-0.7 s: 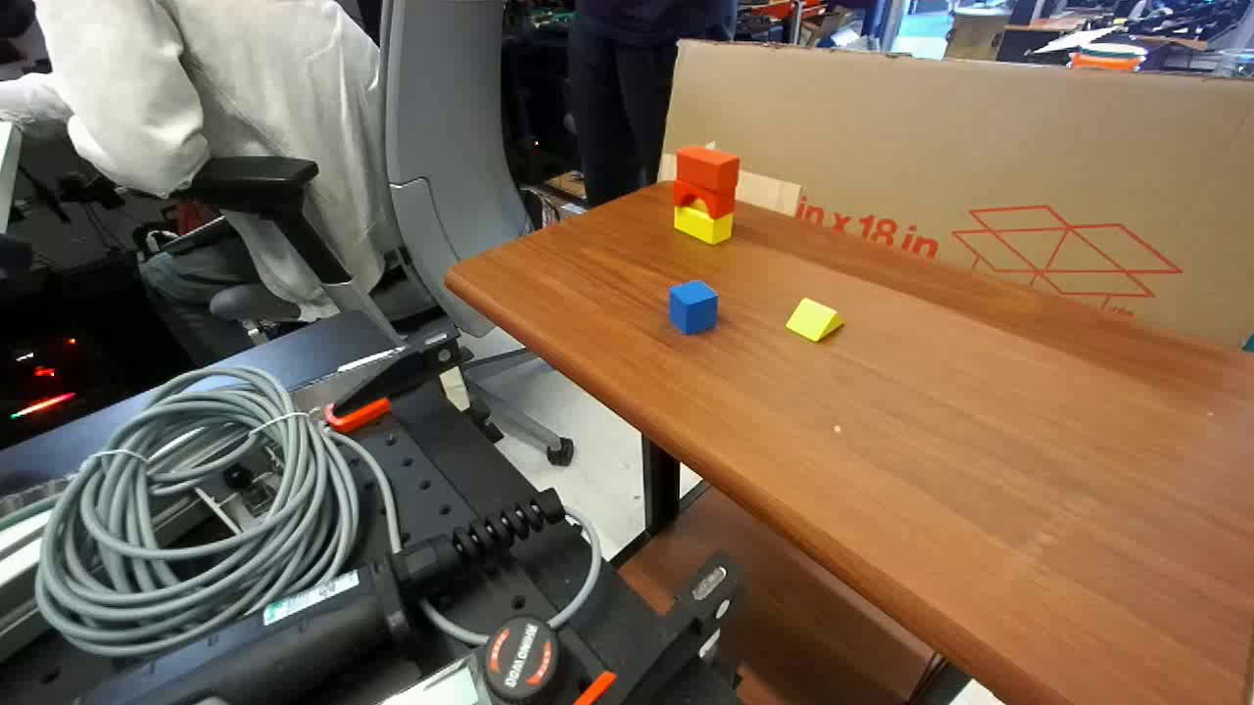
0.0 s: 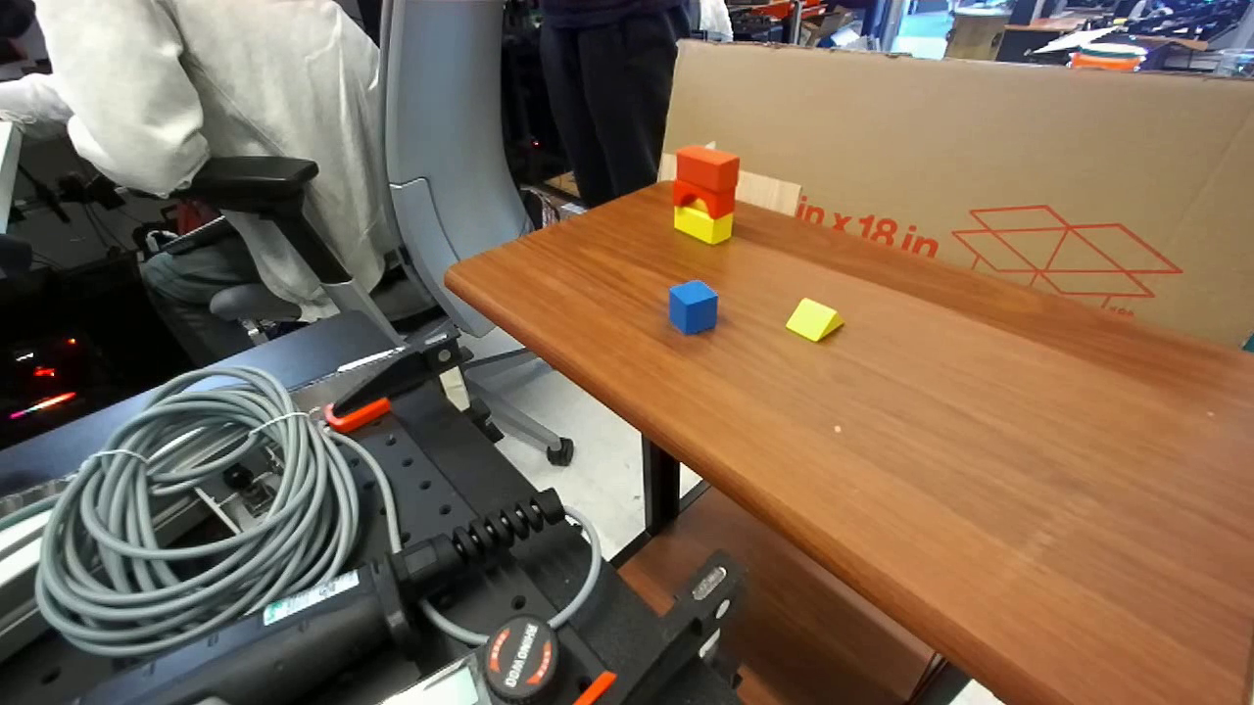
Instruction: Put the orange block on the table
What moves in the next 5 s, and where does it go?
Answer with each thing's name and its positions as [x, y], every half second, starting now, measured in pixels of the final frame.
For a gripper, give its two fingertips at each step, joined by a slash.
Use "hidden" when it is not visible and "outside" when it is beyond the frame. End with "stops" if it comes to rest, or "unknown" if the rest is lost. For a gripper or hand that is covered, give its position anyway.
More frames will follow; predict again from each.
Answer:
gripper: outside outside outside outside [772, 28]/[678, 37] [738, 111]/[661, 114] [738, 117]/[667, 114] [737, 147]/[667, 139] [741, 161]/[673, 152] [730, 179]/[683, 172] [739, 153]/[687, 149]

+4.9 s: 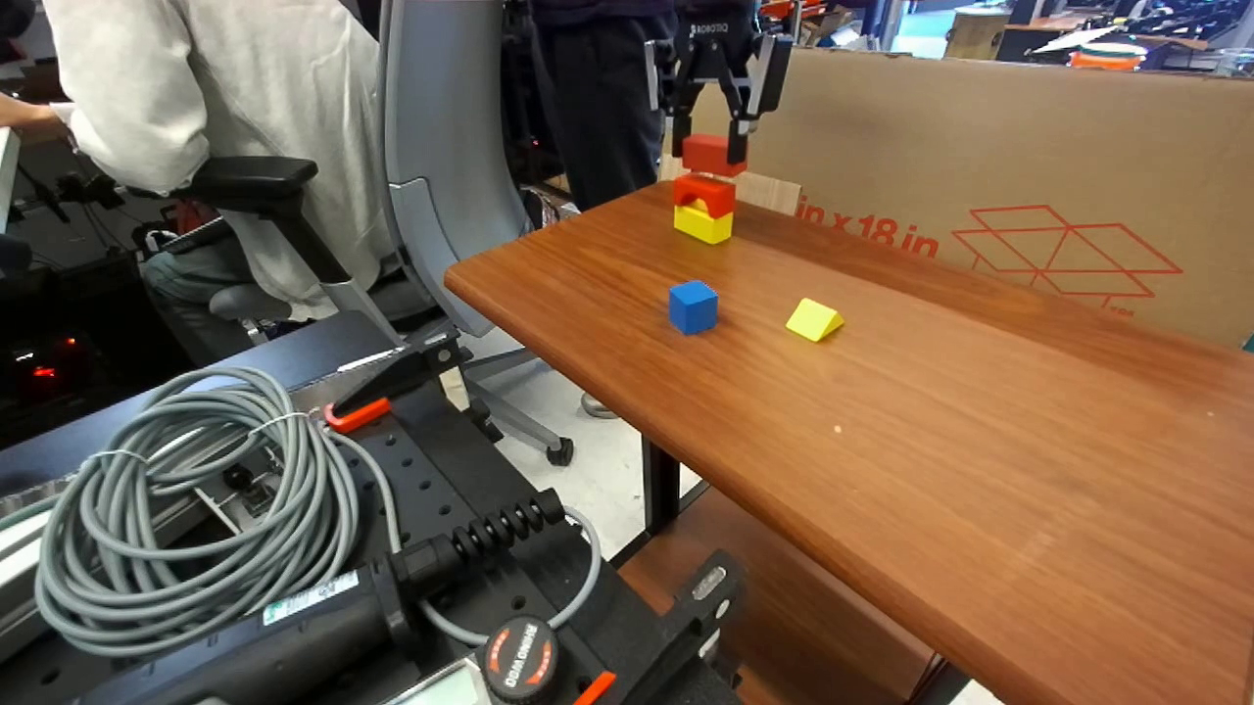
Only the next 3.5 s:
orange rectangular block: [713, 155] [674, 162] [635, 170] [615, 208] [610, 238] [606, 266] stops
gripper: [735, 166]/[686, 160] [724, 129]/[666, 136] [661, 159]/[602, 167] [641, 221]/[583, 225] [643, 267]/[587, 264] [626, 275]/[574, 269] [636, 272]/[564, 262] [661, 174]/[579, 173]

